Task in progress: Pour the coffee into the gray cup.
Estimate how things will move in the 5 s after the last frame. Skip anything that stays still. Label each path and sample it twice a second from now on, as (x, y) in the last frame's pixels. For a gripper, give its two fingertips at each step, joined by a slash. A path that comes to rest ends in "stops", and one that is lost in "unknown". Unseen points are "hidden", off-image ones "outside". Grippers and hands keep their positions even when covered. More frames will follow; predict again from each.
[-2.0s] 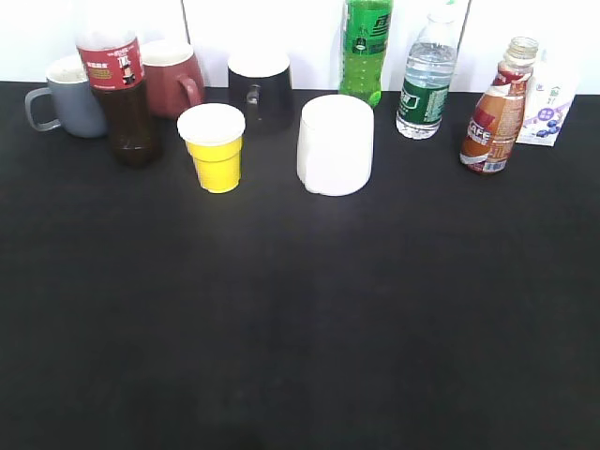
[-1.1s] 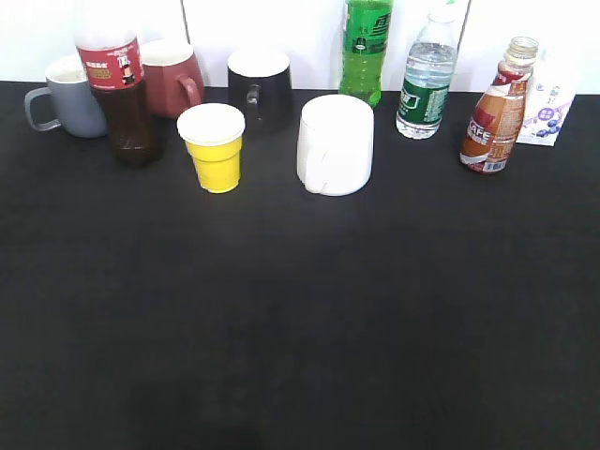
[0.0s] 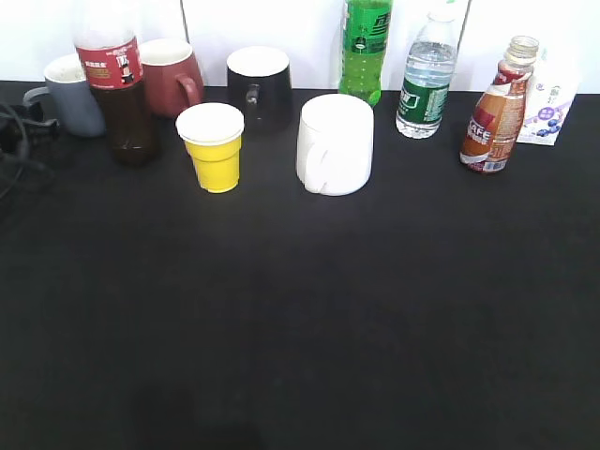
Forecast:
gray mug: (73, 97) (66, 96) (19, 96) (39, 145) (105, 183) (109, 185) (109, 185) (109, 184) (113, 188) (132, 204) (146, 213)
brown coffee bottle: (497, 111) (497, 111) (497, 111) (497, 111) (497, 111) (497, 111) (497, 111) (498, 110) (497, 93) (455, 45) (291, 73)
robot's left gripper: (9, 112)/(38, 110) (36, 104)/(43, 104) outside outside (56, 155)/(63, 158) (60, 155)/(67, 157) (61, 155)/(67, 157) (61, 155)/(68, 157) (60, 154)/(67, 156) (97, 163)/(103, 167) (118, 167)/(124, 171)
robot's right gripper: outside outside outside outside outside outside (520, 126)/(574, 121) (472, 129)/(519, 124) (463, 126)/(502, 122) (360, 77)/(404, 56) (225, 117)/(262, 76)

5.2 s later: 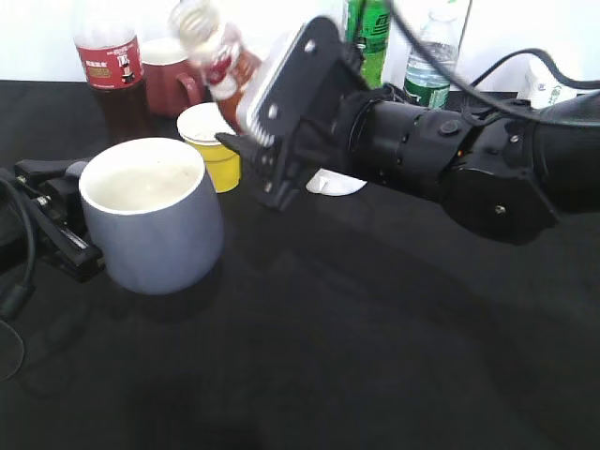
gray mug: (150, 216) (154, 226) (156, 228) (156, 229) (156, 230) (156, 231) (157, 232) (157, 233) (157, 233) (156, 232) (144, 220)
brown coffee bottle: (239, 82) (224, 96) (225, 86) (225, 89) (224, 89) (224, 88) (224, 87) (223, 85) (222, 82) (223, 83) (224, 74)
robot's left gripper: (118, 167)/(124, 171) (125, 174)/(131, 178) stops
robot's right gripper: (228, 135)/(256, 84) (236, 118)/(244, 56) (245, 88)/(246, 25) (246, 86)/(244, 24) (246, 83)/(242, 21) (246, 81)/(242, 18) (246, 80)/(242, 18) (245, 75)/(241, 13) (245, 72)/(240, 9) (245, 71)/(240, 9) (234, 82)/(250, 19)

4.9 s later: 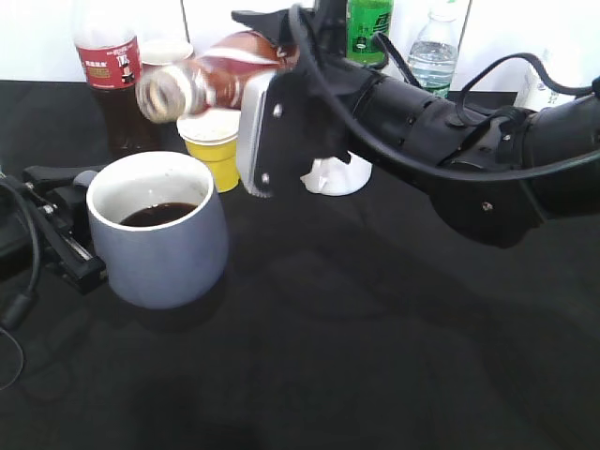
gray mug: (156, 229) (84, 173) (13, 118) (37, 107) (59, 101) (66, 99) stops
brown coffee bottle: (221, 77) (241, 61) (261, 45) (261, 45) (261, 45) (261, 45) (261, 45) hidden (515, 69) (495, 105) (493, 107)
robot's left gripper: (127, 175)/(132, 179) (96, 156)/(102, 158) outside outside (27, 92)/(32, 93) (25, 95)/(44, 96) outside/(19, 121) outside (54, 131)/(77, 138) (55, 131)/(78, 138) (44, 126)/(68, 133)
robot's right gripper: (238, 82)/(246, 18) (219, 67)/(265, 36) (220, 74)/(266, 43) (220, 74)/(266, 43) (220, 74)/(266, 43) (220, 74)/(266, 44) (222, 75)/(267, 44) (476, 1)/outside (468, 113)/(509, 108) (461, 120)/(510, 116) (520, 87)/(576, 84)

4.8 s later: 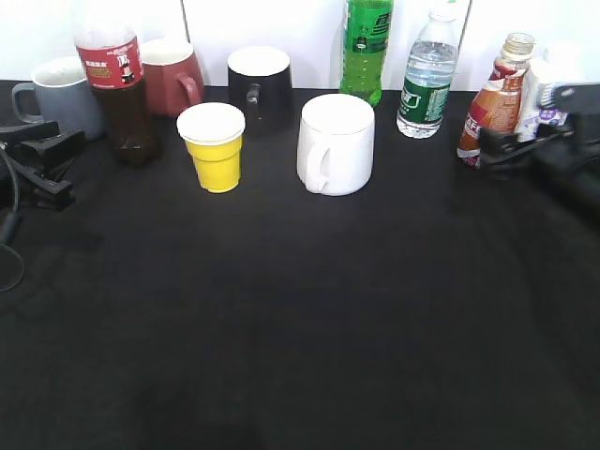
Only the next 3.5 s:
robot's left gripper: (56, 132)/(79, 139) outside outside outside stops
robot's right gripper: (490, 135)/(541, 132) (542, 208)/(598, 203) outside outside stops

